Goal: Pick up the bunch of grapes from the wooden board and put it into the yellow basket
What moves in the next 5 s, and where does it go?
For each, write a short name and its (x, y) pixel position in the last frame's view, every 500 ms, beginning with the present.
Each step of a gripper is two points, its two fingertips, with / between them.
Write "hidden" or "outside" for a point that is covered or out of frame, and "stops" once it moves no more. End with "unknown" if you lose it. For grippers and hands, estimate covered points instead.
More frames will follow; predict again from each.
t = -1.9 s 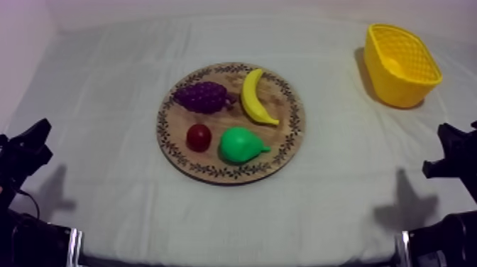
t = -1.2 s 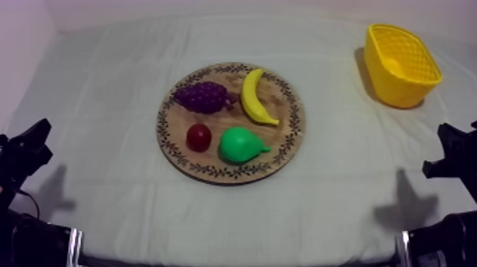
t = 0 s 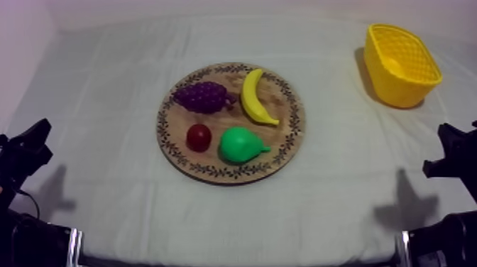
robot's right gripper: (446, 134)/(447, 134) (451, 123)/(452, 123) (459, 67)/(460, 66) (410, 1)/(411, 1) outside outside (228, 15)/(228, 14) (215, 36)/(215, 36) (207, 60)/(218, 30) (206, 80)/(217, 42) (209, 99)/(218, 64)

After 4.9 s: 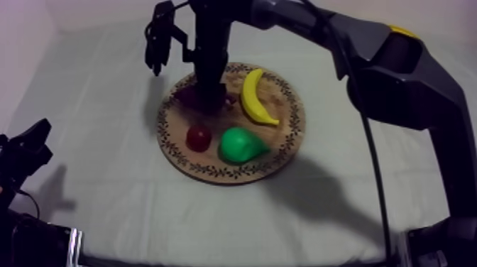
purple bunch of grapes: (203, 98) (203, 98) (208, 71) (245, 22) hidden (403, 1) (410, 16) (409, 39) (395, 58) (389, 67) (389, 68)
robot's right gripper: (210, 97)/(218, 62) (214, 111)/(220, 79) (214, 87)/(220, 62) (244, 32)/(257, 8) outside outside (403, 24)/(430, 22) (401, 49)/(426, 46) (396, 53)/(427, 48) (422, 40)/(449, 38) (441, 45)/(466, 43)

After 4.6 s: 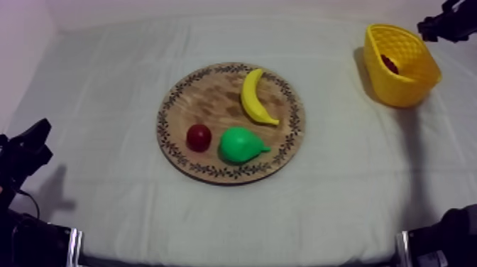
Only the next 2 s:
robot's right gripper: (427, 39)/(453, 38) (443, 49)/(468, 47) (444, 83)/(467, 79) (441, 125)/(458, 120) (446, 130)/(447, 129)

